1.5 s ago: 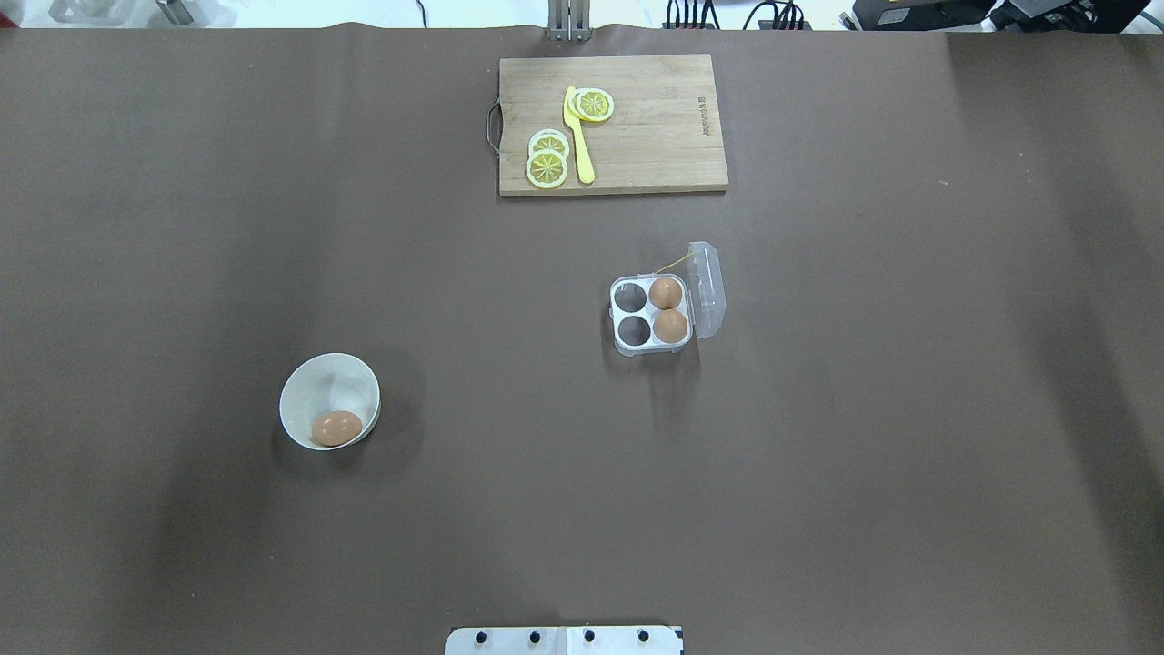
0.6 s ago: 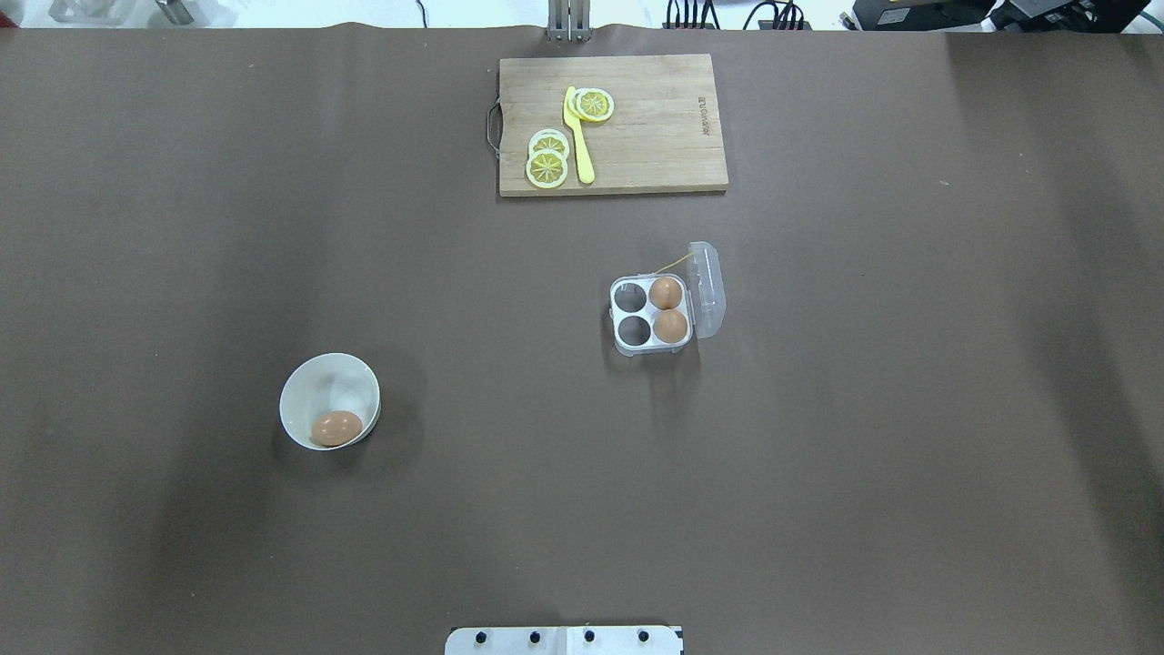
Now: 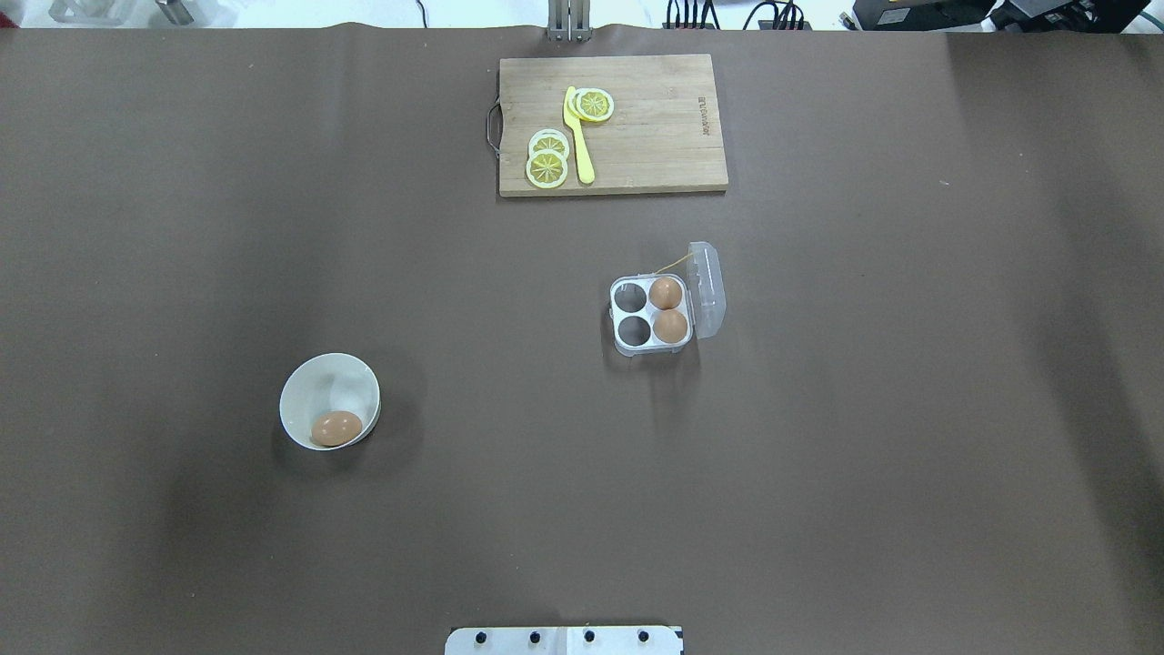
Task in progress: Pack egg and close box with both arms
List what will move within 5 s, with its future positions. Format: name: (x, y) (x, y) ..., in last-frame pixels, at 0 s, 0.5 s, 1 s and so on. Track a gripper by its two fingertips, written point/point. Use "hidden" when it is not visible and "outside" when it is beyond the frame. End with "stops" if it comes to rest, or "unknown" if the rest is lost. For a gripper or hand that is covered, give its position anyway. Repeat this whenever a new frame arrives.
robot's left gripper: outside outside outside outside (142, 161)/(164, 222) (261, 259)/(277, 323) (298, 325)/(307, 382) (328, 373)/(335, 424) (334, 382)/(341, 433) (335, 385)/(342, 436) (337, 391)/(344, 439)

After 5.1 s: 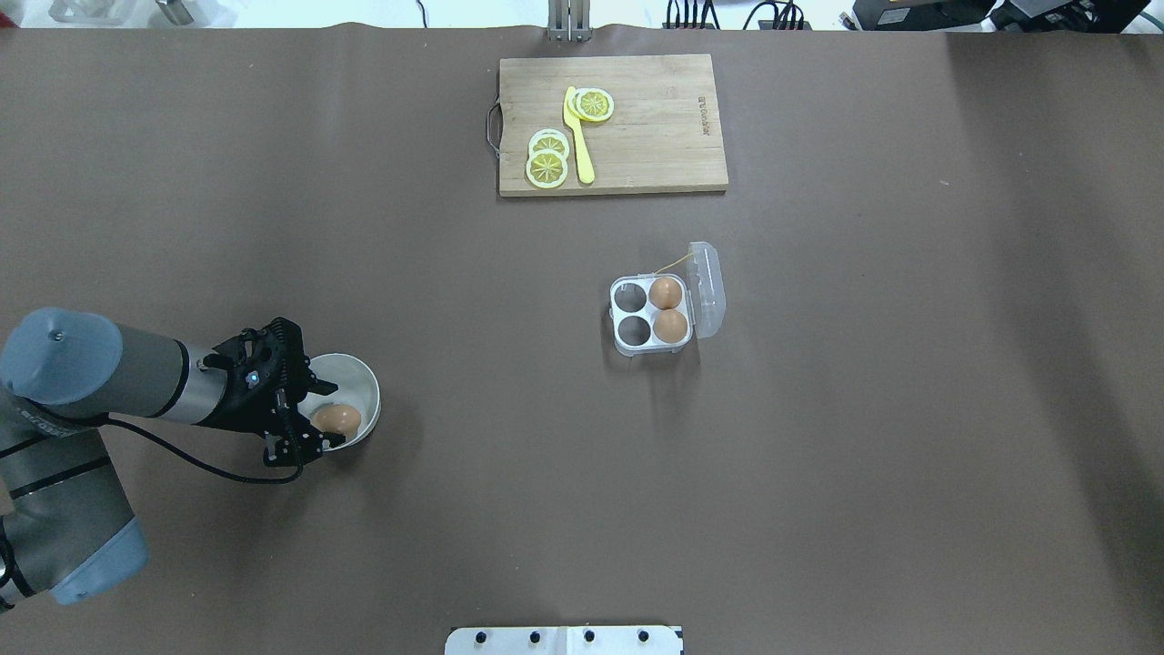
brown egg: (335, 420) (340, 416) (345, 412) (357, 393) (414, 349) (517, 306) (591, 293) (627, 307) (645, 314) (644, 304) (644, 303)
robot's left gripper: (337, 392)/(343, 440) (342, 396)/(348, 440) (354, 398)/(359, 431) (361, 379)/(367, 412) (417, 335)/(426, 368) (524, 290)/(538, 321) (594, 271)/(612, 300) (628, 300)/(648, 328) (646, 300)/(667, 327) (643, 289)/(662, 318) (646, 290)/(663, 319)

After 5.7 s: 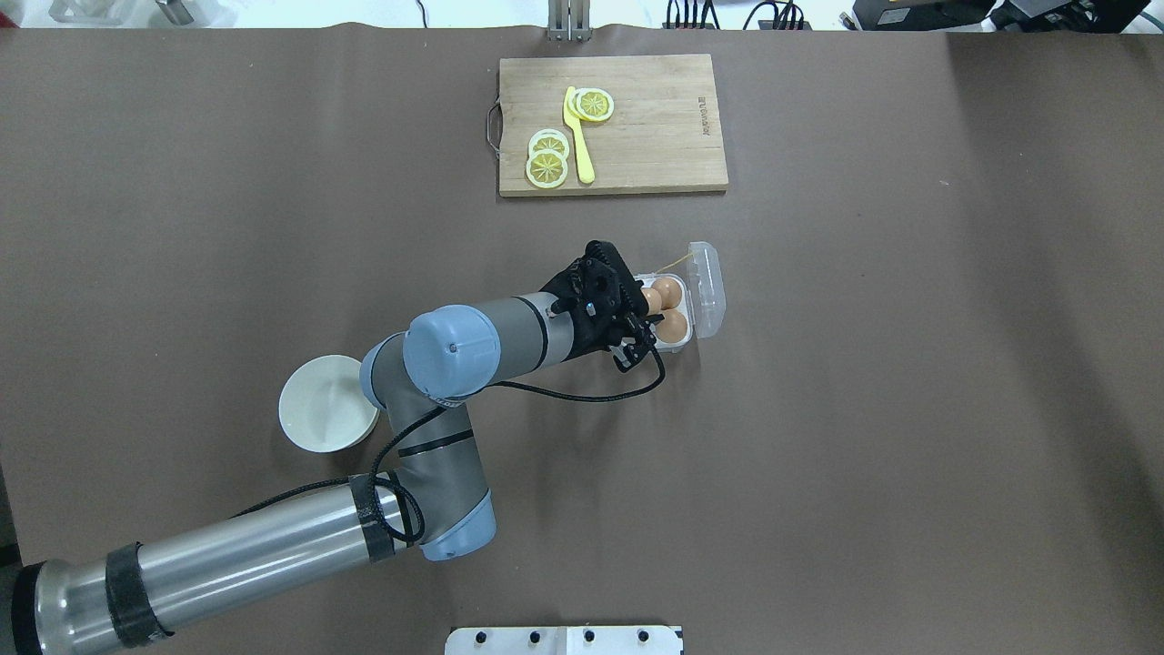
brown egg: (644, 302) (647, 310) (647, 318) (640, 324) hidden hidden (637, 329) stops
robot's left gripper: (643, 287)/(660, 316) (647, 291)/(664, 320) (651, 303)/(668, 333) (653, 304)/(673, 339) (656, 297)/(678, 336) (657, 283)/(698, 317) (615, 223)/(667, 232) (429, 158)/(493, 158) (192, 100)/(259, 119) outside/(10, 123) outside
robot's right gripper: outside outside outside outside outside outside outside (1129, 225)/outside (1045, 229)/(1106, 234) (929, 232)/(990, 240) (797, 233)/(847, 238)

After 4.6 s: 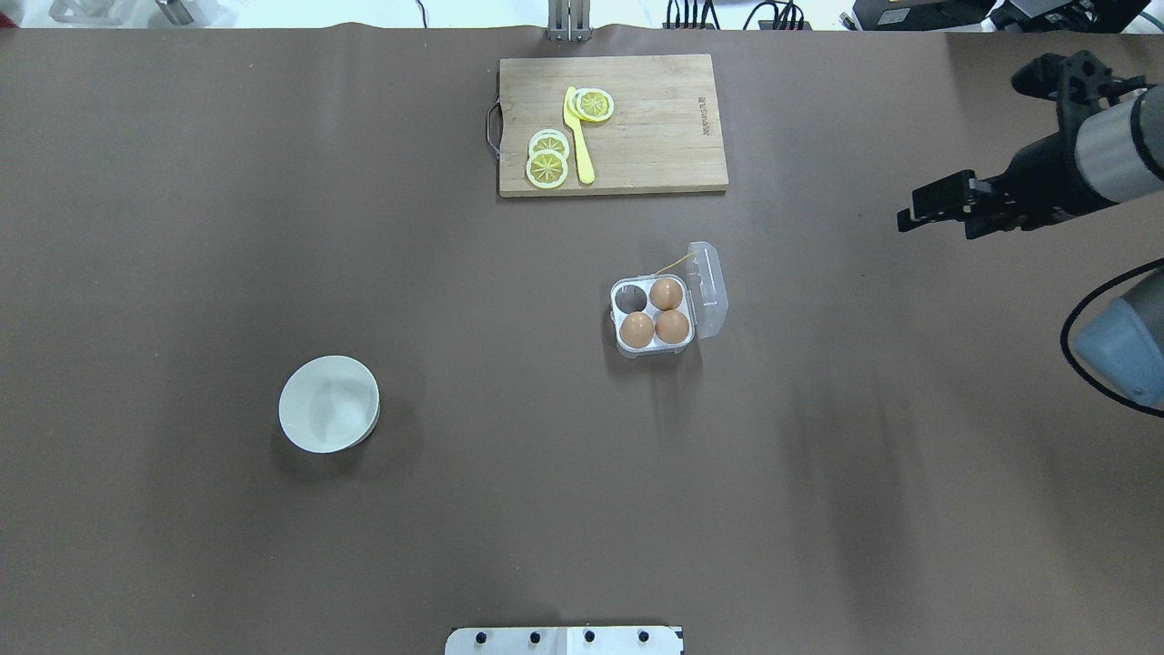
robot's right gripper: (907, 231)/(969, 239) (782, 237)/(827, 241) (730, 267)/(731, 267) (671, 293)/(671, 293) (638, 298)/(638, 298) (681, 262)/(681, 262) (770, 209)/(774, 209) (921, 164)/(978, 158) (1148, 217)/outside outside outside

